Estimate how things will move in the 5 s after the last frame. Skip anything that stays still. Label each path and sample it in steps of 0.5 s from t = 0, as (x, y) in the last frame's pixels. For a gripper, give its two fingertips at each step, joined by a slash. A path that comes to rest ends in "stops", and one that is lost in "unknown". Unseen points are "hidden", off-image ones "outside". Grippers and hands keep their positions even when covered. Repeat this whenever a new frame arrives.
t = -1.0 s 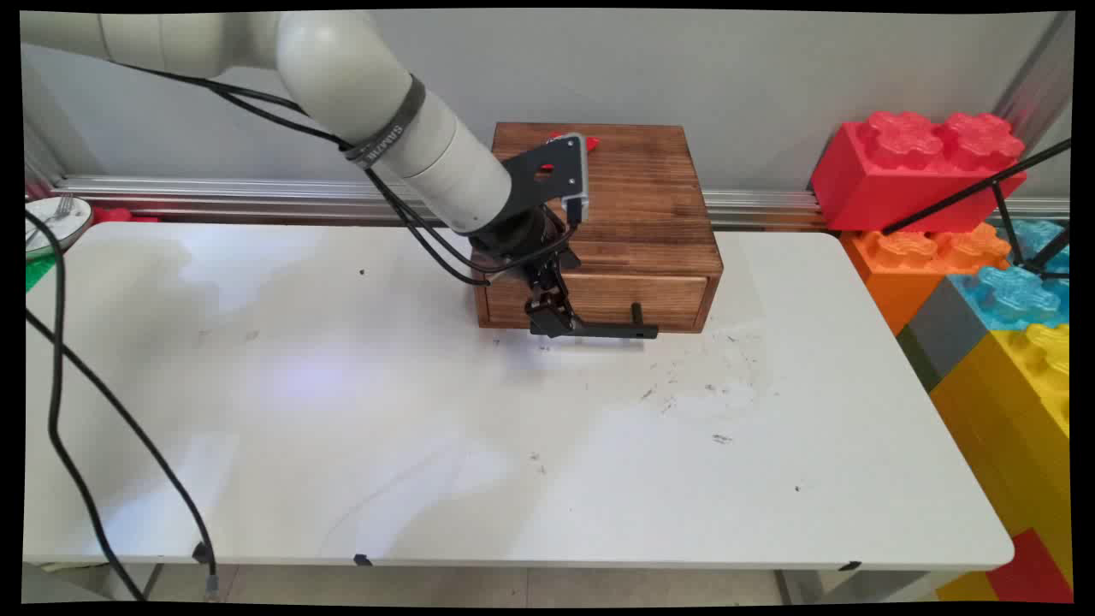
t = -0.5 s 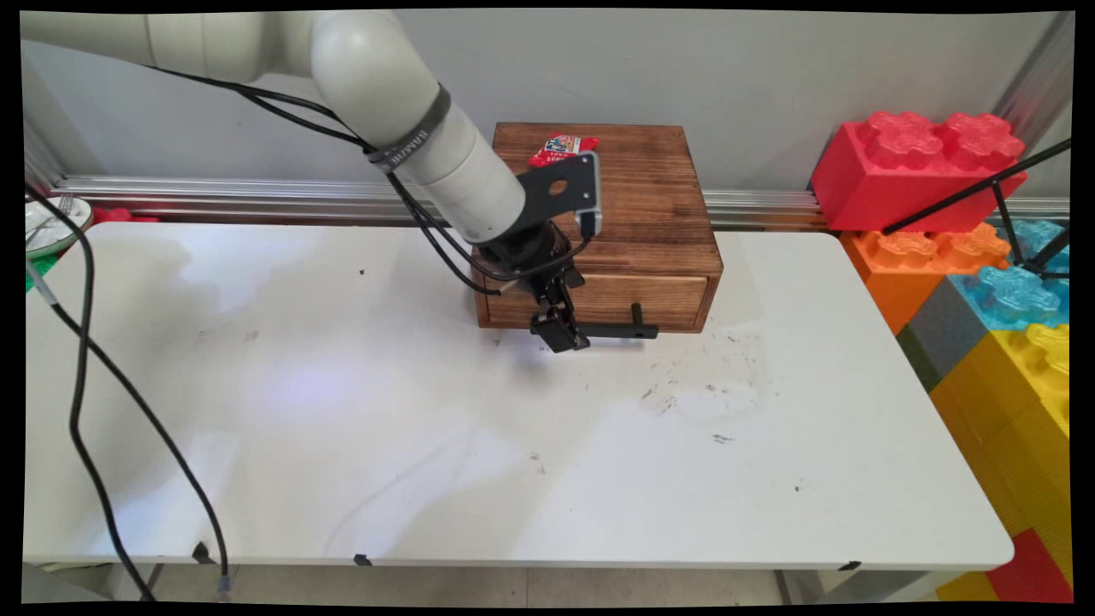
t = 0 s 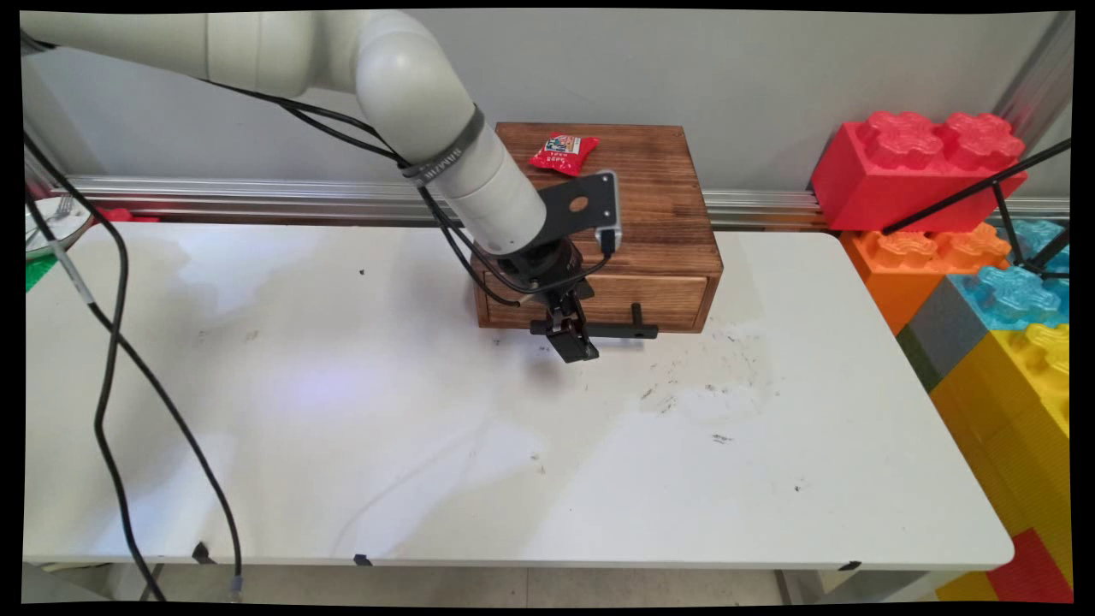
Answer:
wooden drawer with black handle: (595, 245) (595, 245) (595, 245) (595, 245) (595, 245) (595, 245) (596, 251) (597, 262) (597, 279) (598, 301) (600, 320)
yellow and green snack packet: hidden hidden hidden hidden hidden hidden hidden hidden (592, 270) (592, 283) (593, 300)
small blue box: hidden hidden hidden hidden hidden hidden hidden hidden (594, 305) (595, 320) (597, 339)
black robot gripper: (583, 358)/(577, 308) (588, 365)/(577, 315) (591, 370)/(579, 319) (594, 376)/(582, 323) (597, 381)/(585, 326) (600, 388)/(586, 331) (600, 400)/(586, 342) (600, 420)/(585, 359) (599, 447)/(584, 383) (600, 481)/(585, 412) (600, 512)/(585, 439)

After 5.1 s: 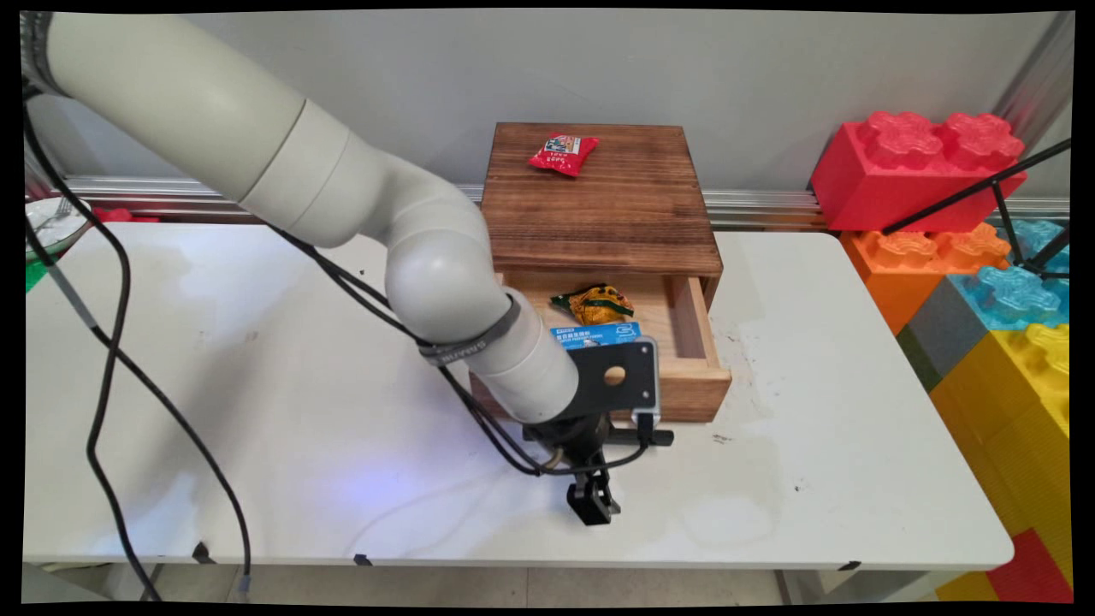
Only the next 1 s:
wooden drawer with black handle: (600, 325) (602, 345) (604, 364)
yellow and green snack packet: (594, 305) (594, 321) (594, 337)
small blue box: (597, 344) (597, 362) (599, 382)
black robot gripper: (600, 520)/(585, 445) (600, 555)/(585, 474) (600, 587)/(585, 501)

